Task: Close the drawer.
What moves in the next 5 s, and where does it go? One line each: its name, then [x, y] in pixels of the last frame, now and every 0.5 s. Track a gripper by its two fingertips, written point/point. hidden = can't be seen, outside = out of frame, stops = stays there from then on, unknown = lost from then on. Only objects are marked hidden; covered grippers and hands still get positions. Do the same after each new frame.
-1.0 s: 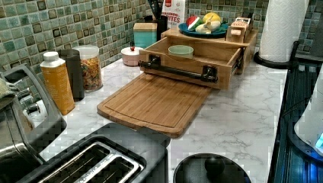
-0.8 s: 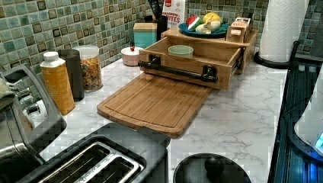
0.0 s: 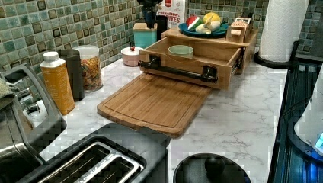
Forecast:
wooden drawer with black handle: [191, 61] [191, 61] [191, 61] [191, 61] [191, 61] [191, 61] [192, 60] [195, 57] [201, 52] [207, 47] [208, 45]
light green bowl: [181, 53] [181, 53] [181, 53] [181, 53] [181, 53] [181, 53] [182, 52] [184, 50] [187, 48] hidden hidden
black robot gripper: [149, 28]/[152, 28] [151, 48]/[153, 48] [151, 64]/[153, 64] [147, 73]/[150, 73] [147, 80]/[150, 80] [152, 83]/[155, 83] [158, 80]/[161, 80] [167, 74]/[170, 74] [176, 67]/[179, 67] [185, 60]/[188, 60] [186, 58]/[189, 58]

